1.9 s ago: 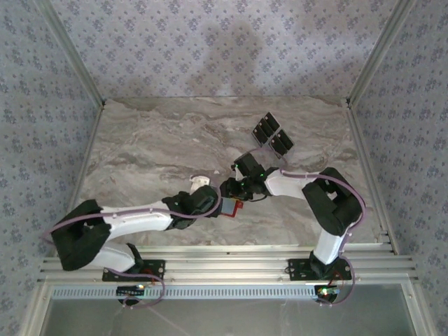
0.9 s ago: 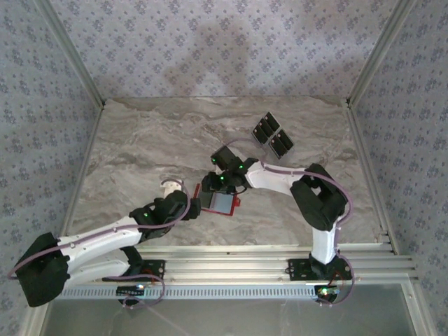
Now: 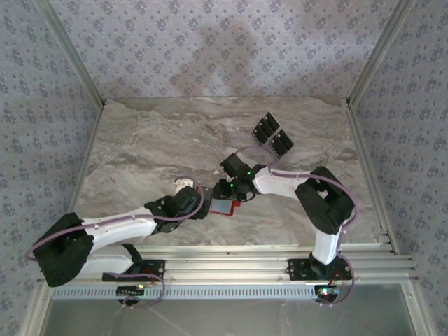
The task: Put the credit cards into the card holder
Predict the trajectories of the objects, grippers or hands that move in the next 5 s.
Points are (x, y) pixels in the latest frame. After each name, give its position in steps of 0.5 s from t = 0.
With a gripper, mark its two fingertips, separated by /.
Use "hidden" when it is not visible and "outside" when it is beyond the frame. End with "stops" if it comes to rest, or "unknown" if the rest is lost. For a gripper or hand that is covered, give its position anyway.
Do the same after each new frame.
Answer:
robot's left gripper: (179, 201)/(203, 203) (184, 199)/(207, 202) (188, 200)/(212, 204) (187, 201)/(211, 204) (187, 200)/(211, 203) (186, 196)/(211, 198) (174, 196)/(200, 197) (170, 196)/(195, 196) (166, 198)/(190, 197) (170, 189)/(194, 187) (172, 188)/(196, 186)
robot's right gripper: (217, 196)/(226, 197) (211, 195)/(220, 196) (210, 194)/(219, 196) (216, 190)/(225, 191) (215, 192)/(224, 194) (213, 191)/(221, 193) (202, 187)/(211, 189) (193, 188)/(202, 189) (216, 155)/(225, 156) (258, 136)/(267, 135) (273, 145)/(282, 143)

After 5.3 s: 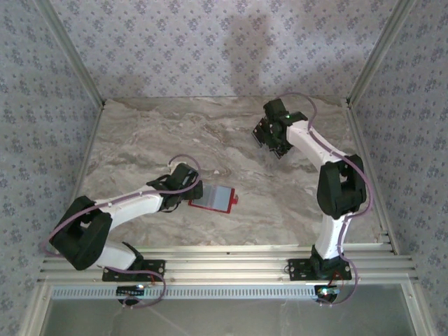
black credit card: (278, 147) (278, 147) (278, 147) (278, 147) (278, 147) (276, 146) (273, 138) (269, 146) (261, 163) (249, 176) (227, 190)
robot's left gripper: (172, 188)/(196, 186) (172, 188)/(196, 187) (172, 189)/(196, 187) (174, 189)/(198, 187) (174, 189)/(198, 188) (174, 190)/(198, 188) (175, 190)/(198, 189) (187, 187)/(210, 186) (192, 194)/(215, 194) (184, 194)/(208, 193) (178, 195)/(203, 196)
robot's right gripper: (275, 145)/(283, 143) (275, 147)/(282, 146) (275, 147)/(283, 145) (277, 146)/(285, 144) (277, 146)/(281, 146) (276, 144)/(277, 144) (275, 137)/(275, 137) (271, 143)/(271, 143) (269, 166)/(270, 166) (254, 175)/(254, 175) (232, 190)/(232, 190)

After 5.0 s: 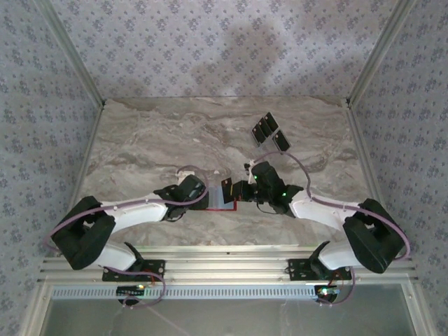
black credit card: (227, 190) (224, 190) (221, 192) (218, 194) (217, 194) (216, 194) stops
robot's right gripper: (232, 190)/(232, 190) (228, 190)/(228, 190) (225, 192)/(225, 192) (222, 195)/(223, 195) (221, 194)/(221, 194) (221, 193)/(221, 193) (220, 194)/(220, 194) stops

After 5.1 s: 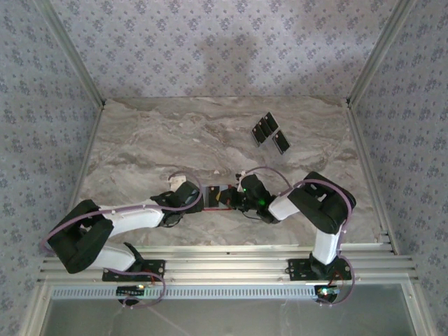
black credit card: (214, 197) (208, 197) (207, 197) (207, 197) (203, 197) (198, 198) stops
robot's left gripper: (172, 201)/(196, 198) (171, 202)/(195, 199) (158, 202)/(182, 197) (154, 206)/(178, 201) (156, 205)/(180, 201) (157, 206)/(181, 202) (155, 206)/(179, 201) (154, 205)/(178, 199) (158, 200)/(182, 195) (158, 203)/(182, 199) (159, 203)/(183, 199)
robot's right gripper: (218, 197)/(218, 198) (213, 197)/(213, 198) (210, 190)/(217, 191) (217, 195)/(218, 195) (210, 194)/(211, 194) (203, 196)/(204, 196) (203, 194)/(205, 194) (214, 195)/(216, 195) (216, 193)/(217, 193) (212, 196)/(213, 196) (208, 198)/(209, 198)

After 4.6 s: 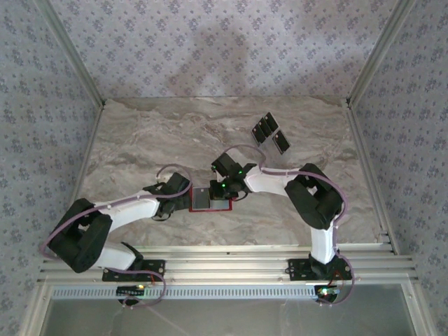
robot's left gripper: (159, 203)/(183, 199) (160, 203)/(183, 199) (159, 203)/(183, 199) (162, 195)/(186, 189) (164, 196)/(187, 190) (169, 193)/(193, 188) (183, 195)/(204, 190) (184, 195)/(205, 189) (183, 195)/(204, 190) (184, 196)/(206, 191) (201, 188)/(221, 184)
robot's right gripper: (212, 197)/(213, 197) (207, 197)/(208, 197) (206, 196)/(210, 196) (220, 187)/(233, 185) (230, 189)/(236, 188) (238, 192)/(239, 192) stops

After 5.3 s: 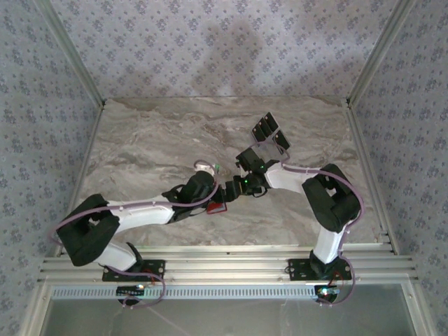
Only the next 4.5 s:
robot's left gripper: (218, 188)/(238, 186) (203, 180)/(225, 177) (175, 201)/(199, 197) (188, 203)/(212, 200) (188, 207)/(212, 204) stops

